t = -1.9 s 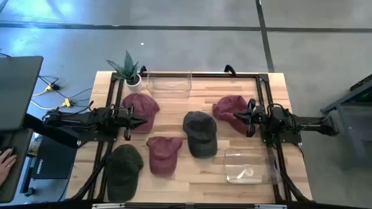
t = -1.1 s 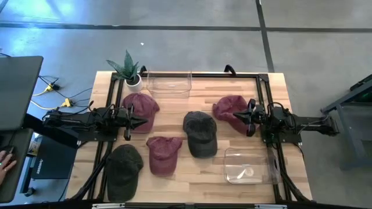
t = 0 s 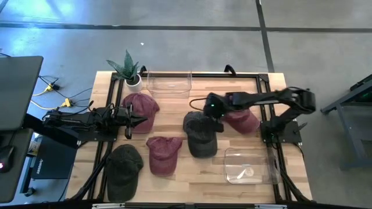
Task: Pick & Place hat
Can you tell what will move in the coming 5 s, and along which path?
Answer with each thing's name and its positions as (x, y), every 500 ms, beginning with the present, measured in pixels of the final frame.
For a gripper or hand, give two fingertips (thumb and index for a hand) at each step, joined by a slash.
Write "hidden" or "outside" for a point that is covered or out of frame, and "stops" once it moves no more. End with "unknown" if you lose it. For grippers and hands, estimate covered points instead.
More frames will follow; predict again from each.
dark grey baseball cap: (201, 134) (199, 130) (198, 128) (198, 126) (197, 124) (199, 129) (197, 129) (197, 129) (197, 131) (199, 136) (201, 134)
robot's left gripper: (147, 119)/(147, 119) (147, 113)/(147, 113) (165, 104)/(165, 104) (196, 103)/(196, 114) (199, 113)/(195, 125) (195, 126)/(192, 130) (191, 128)/(191, 128) (189, 122)/(189, 122) (187, 124)/(187, 124) (192, 129)/(188, 136) (186, 139)/(181, 145)
robot's right gripper: (208, 124)/(207, 115) (204, 120)/(204, 120) (204, 113)/(204, 112) (203, 116)/(203, 115) (205, 122)/(205, 122) (208, 122)/(208, 122) (210, 128)/(207, 124) (213, 135)/(208, 129) (209, 134)/(209, 134) (206, 129)/(205, 128) (209, 127)/(209, 127)

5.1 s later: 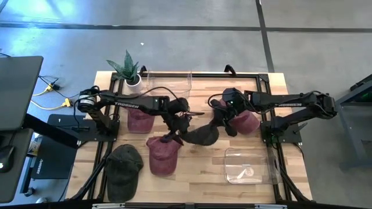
robot's left gripper: (189, 140)/(184, 145) (189, 135)/(188, 137) (190, 126)/(190, 126) (188, 124)/(188, 124) (191, 124)/(190, 125) (196, 125)/(190, 133) (192, 130)/(190, 132) (191, 128)/(190, 128) (191, 126)/(190, 126) (190, 125)/(190, 125) (194, 123)/(189, 130)
robot's right gripper: (209, 128)/(209, 128) (209, 130)/(209, 129) (207, 129)/(204, 123) (215, 139)/(209, 135) (210, 134)/(209, 134) (206, 129)/(206, 128) (210, 127)/(210, 127) (211, 130)/(210, 130) (215, 133)/(211, 130) (212, 130)/(211, 130) (209, 127)/(209, 127)

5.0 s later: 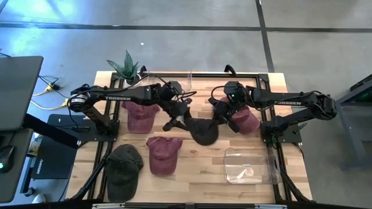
dark grey baseball cap: (203, 129) (206, 131) (201, 130) (194, 128) (187, 127) (187, 124) (191, 125) (194, 125) (199, 124) (198, 124) (195, 120)
robot's left gripper: (194, 123)/(189, 130) (191, 127)/(190, 128) (191, 124)/(191, 124) (183, 119)/(183, 119) (182, 118)/(182, 118) (182, 118)/(182, 118) (183, 115)/(183, 115) (189, 117)/(186, 123) (194, 109)/(191, 120) (197, 110)/(194, 121) (196, 119)/(193, 126)
robot's right gripper: (209, 127)/(209, 127) (211, 126)/(211, 125) (212, 126)/(211, 125) (206, 122)/(205, 121) (207, 122)/(203, 112) (202, 116)/(200, 106) (201, 122)/(200, 120) (202, 120)/(202, 120) stops

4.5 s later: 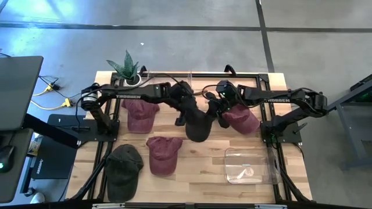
dark grey baseball cap: (198, 124) (195, 120) (191, 116) (182, 97) (169, 68) (171, 79) stops
black handheld camera: hidden hidden hidden hidden (157, 199) (155, 197) (150, 196) (145, 193) hidden hidden hidden
hand on the left: outside outside outside outside (141, 204)/(145, 202) (136, 199)/(142, 199) (131, 194)/(138, 194) (128, 189)/(136, 189) outside outside outside
robot's left gripper: (197, 110)/(194, 121) (196, 119)/(193, 126) (193, 117)/(193, 117) (181, 82)/(181, 83) (174, 67)/(174, 67) (174, 75)/(174, 75) (172, 76)/(172, 76) (172, 72)/(172, 74) (164, 59)/(165, 66) (193, 92)/(191, 99) (213, 112)/(211, 120)
robot's right gripper: (203, 119)/(203, 119) (203, 119)/(203, 119) (207, 119)/(205, 115) (214, 120)/(213, 114) (214, 124)/(213, 118) (214, 124)/(213, 118) (214, 123)/(213, 118) (214, 123)/(213, 117) (213, 118)/(213, 112) (222, 106)/(225, 100) (235, 104)/(234, 97)

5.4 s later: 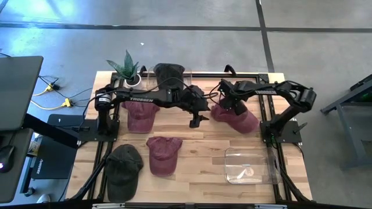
maroon baseball cap: (235, 116) (235, 116) (221, 113) (214, 111) (217, 115) (213, 121) (213, 123) (212, 125) (212, 126) (211, 127) (208, 129)
robot's left gripper: (210, 111)/(209, 119) (200, 101)/(200, 109) (214, 99)/(213, 108) (218, 98)/(218, 107) (213, 102)/(213, 107) (212, 110)/(212, 111) (212, 110)/(212, 110) (207, 110)/(206, 113) (210, 107)/(207, 119) (209, 122)/(207, 125) (202, 124)/(202, 124)
robot's right gripper: (231, 103)/(229, 99) (232, 102)/(232, 101) (227, 102)/(227, 102) (219, 100)/(219, 100) (219, 107)/(220, 107) (224, 118)/(223, 112) (221, 120)/(220, 112) (218, 119)/(218, 118) (216, 116)/(216, 115) (217, 121)/(217, 120) (222, 132)/(221, 130)

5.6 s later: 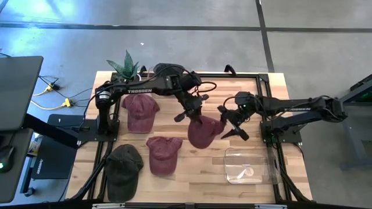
maroon baseball cap: (204, 131) (206, 132) (208, 131) (212, 132) (213, 134) (215, 136) (216, 137) (217, 138) (217, 141) (218, 144) (218, 146)
robot's left gripper: (203, 123)/(203, 123) (203, 124)/(202, 125) (206, 114)/(201, 124) (211, 111)/(206, 122) (212, 128)/(202, 134) (214, 126)/(205, 133) (217, 135)/(206, 140) (214, 130)/(204, 133) (222, 128)/(212, 134) (216, 134)/(204, 139) (213, 133)/(201, 136)
robot's right gripper: (221, 139)/(215, 131) (217, 135)/(217, 134) (213, 129)/(213, 128) (213, 127)/(213, 127) (214, 129)/(214, 129) (223, 135)/(222, 135) (222, 137)/(222, 136) (224, 138)/(224, 138) (221, 133)/(221, 133) (221, 135)/(221, 134) (223, 135)/(223, 134)

